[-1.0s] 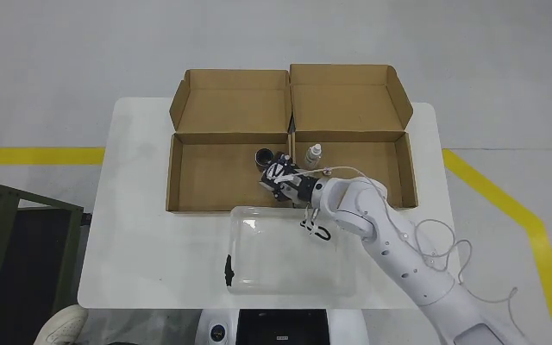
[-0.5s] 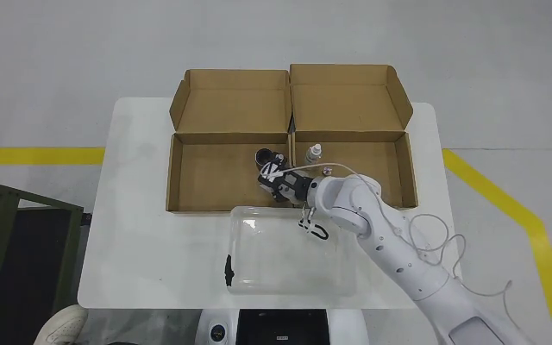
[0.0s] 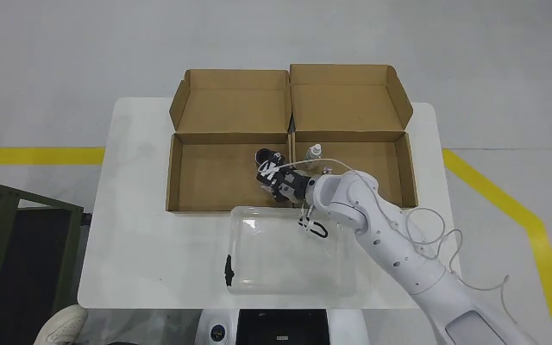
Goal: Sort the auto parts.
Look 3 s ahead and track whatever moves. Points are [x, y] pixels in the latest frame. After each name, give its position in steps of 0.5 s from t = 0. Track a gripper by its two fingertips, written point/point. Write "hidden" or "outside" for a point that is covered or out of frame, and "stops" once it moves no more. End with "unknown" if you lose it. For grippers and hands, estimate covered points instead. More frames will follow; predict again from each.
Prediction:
robot's right gripper: [262, 186]/[269, 174] [261, 190]/[270, 173] [254, 189]/[265, 167] [271, 199]/[288, 166] [319, 210]/[358, 162] [358, 211]/[403, 173] [374, 212]/[420, 179]

